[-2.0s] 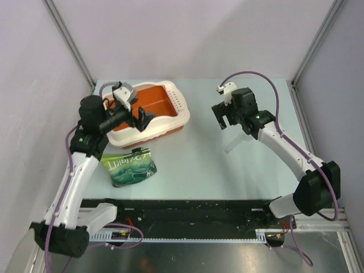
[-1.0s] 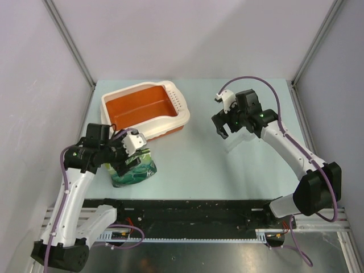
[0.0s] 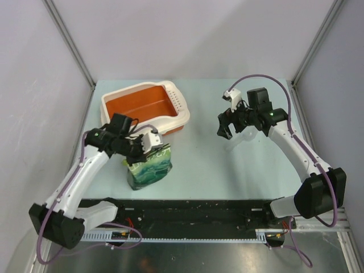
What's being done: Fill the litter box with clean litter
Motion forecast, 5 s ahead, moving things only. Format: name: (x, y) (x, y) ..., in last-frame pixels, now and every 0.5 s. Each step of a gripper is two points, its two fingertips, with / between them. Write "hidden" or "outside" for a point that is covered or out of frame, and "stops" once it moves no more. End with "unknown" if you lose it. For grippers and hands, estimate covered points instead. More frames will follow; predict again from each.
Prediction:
green litter bag: (148, 167) (175, 155) (177, 155) stops
black bag clip: (158, 148) (185, 135) (188, 135) (188, 135) (189, 135) (190, 135) (190, 135) (190, 133) (209, 147) (232, 170) (232, 171)
robot's left gripper: (147, 161)/(147, 161) (172, 145)/(172, 145) (177, 129)/(180, 143) (168, 141)/(169, 146) (171, 145)/(171, 145) (173, 143)/(173, 143) (172, 131)/(175, 140) (169, 135)/(172, 144) (167, 134)/(171, 143) (162, 127)/(170, 141) (161, 95)/(174, 104)
robot's right gripper: (218, 133)/(230, 122) (220, 132)/(232, 121) (206, 144)/(210, 126) (195, 137)/(194, 121) (193, 143)/(190, 129) (192, 141)/(191, 129) (190, 139)/(189, 129) (190, 131)/(190, 131) (222, 131)/(222, 131) (232, 167)/(232, 167) (230, 166)/(234, 162)

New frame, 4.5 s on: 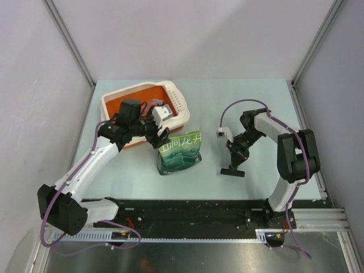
orange litter box with white rim: (146, 114) (146, 114) (146, 114) (146, 114) (146, 114) (156, 108) (169, 101) (173, 101) (177, 100) (181, 100) (184, 101)
robot's left gripper: (162, 126)/(170, 140) (161, 94)/(174, 103) (103, 97)/(119, 99) (84, 126)/(84, 126) (99, 134)/(99, 134) (114, 122)/(114, 122) (129, 112)/(129, 112) (118, 108)/(118, 108) (125, 112)/(125, 112) (139, 106)/(139, 106) (141, 105)/(141, 105)
robot's right gripper: (232, 168)/(232, 168) (230, 166)/(234, 162) (225, 132)/(232, 126) (200, 103)/(202, 102) (193, 112)/(194, 112) (198, 120)/(199, 119) (203, 123)/(204, 122) (226, 87)/(227, 87) (205, 101)/(207, 100) (218, 113)/(220, 113) (225, 116)/(228, 117)

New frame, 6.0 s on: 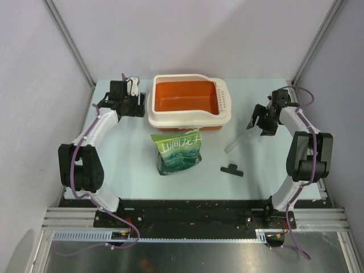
clear plastic scoop: (244, 135) (243, 137) (241, 139) (241, 140) (229, 132) (217, 122) (213, 120) (212, 120) (210, 119) (213, 121) (220, 122)
robot's left gripper: (131, 111)/(145, 112) (132, 112)/(146, 113) (139, 113)/(151, 114) (144, 109)/(156, 110) (172, 95)/(181, 100) (202, 95)/(208, 104) (203, 97)/(204, 99) (201, 102)/(201, 102) (197, 100)/(197, 100) (198, 103)/(198, 103) (198, 103)/(198, 103)
robot's right gripper: (247, 128)/(260, 134) (247, 133)/(254, 136) (249, 131)/(251, 132) (249, 130)/(249, 130) (248, 96)/(248, 96) (214, 104)/(214, 104) (210, 106)/(210, 106) (216, 109)/(223, 101) (213, 135)/(221, 120) (217, 129)/(224, 119) (215, 137)/(221, 127)

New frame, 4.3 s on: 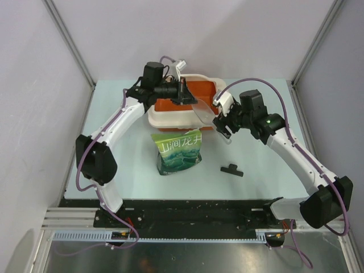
green litter bag: (178, 153) (178, 153) (178, 153) (178, 153) (178, 151) (178, 148) stops
clear plastic scoop: (210, 120) (217, 122) (224, 123) (237, 151) (241, 158) stops
robot's left gripper: (198, 102)/(198, 102) (198, 104)/(198, 104) (186, 103)/(192, 105) (133, 130)/(141, 127) (151, 138)/(158, 136) (161, 122)/(165, 122) (163, 123)/(166, 122) (161, 118)/(165, 117) (149, 98)/(157, 111) (163, 116)/(169, 131) (169, 127)/(169, 127)
robot's right gripper: (217, 129)/(226, 117) (215, 135)/(221, 124) (229, 135)/(231, 132) (251, 165)/(252, 162) (235, 154)/(239, 141) (201, 128)/(205, 119) (183, 134)/(184, 126) (175, 129)/(175, 129) (174, 128)/(174, 128) (174, 128)/(174, 128) (178, 125)/(182, 112)

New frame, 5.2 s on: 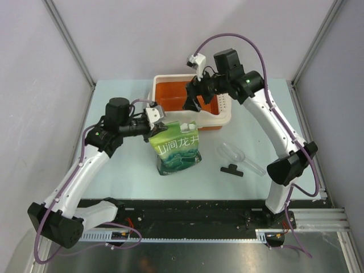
green litter bag: (176, 148) (176, 148) (176, 148) (177, 148) (180, 136) (181, 133) stops
clear plastic scoop: (241, 158) (241, 158) (241, 158) (241, 158) (241, 158) (241, 158) (241, 158) (241, 158) (235, 153) (212, 137) (200, 132)
robot's left gripper: (168, 128)/(168, 128) (168, 129)/(168, 129) (168, 129)/(168, 129) (168, 128)/(168, 128) (170, 114)/(170, 114) (174, 114)/(174, 114) (177, 115)/(177, 115) (177, 114)/(177, 114) (174, 99)/(180, 114) (200, 105)/(202, 121) (203, 115)/(204, 125)
robot's right gripper: (182, 109)/(191, 96) (184, 129)/(194, 118) (188, 134)/(200, 125) (198, 131)/(198, 131) (202, 119)/(202, 119) (201, 110)/(211, 105) (253, 159)/(261, 150) (254, 173)/(258, 164) (256, 161)/(257, 157) (231, 131)/(231, 126) (225, 122)/(224, 118)

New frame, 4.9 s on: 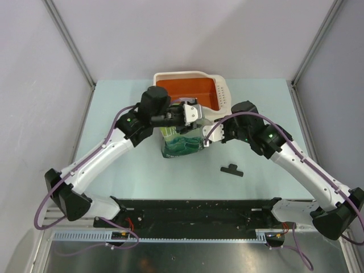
clear plastic scoop: (200, 133) (201, 129) (208, 116) (210, 111) (211, 105) (212, 101) (221, 92) (206, 93) (206, 99) (205, 106) (207, 110)
robot's left gripper: (202, 114)/(203, 126) (202, 117)/(202, 117) (200, 110)/(200, 110) (205, 100)/(205, 100) (210, 94)/(210, 94) (213, 92)/(213, 92) (209, 85)/(217, 98) (170, 85)/(180, 99) (175, 107)/(178, 112) (177, 112)/(177, 112) (176, 112)/(176, 112)
robot's right gripper: (226, 122)/(225, 118) (226, 126)/(226, 113) (246, 79)/(256, 77) (233, 85)/(238, 86) (226, 86)/(230, 87) (225, 86)/(228, 87) (228, 83)/(230, 83) (213, 80)/(215, 78) (207, 91)/(209, 88) (204, 102)/(205, 98) (208, 105)/(209, 100)

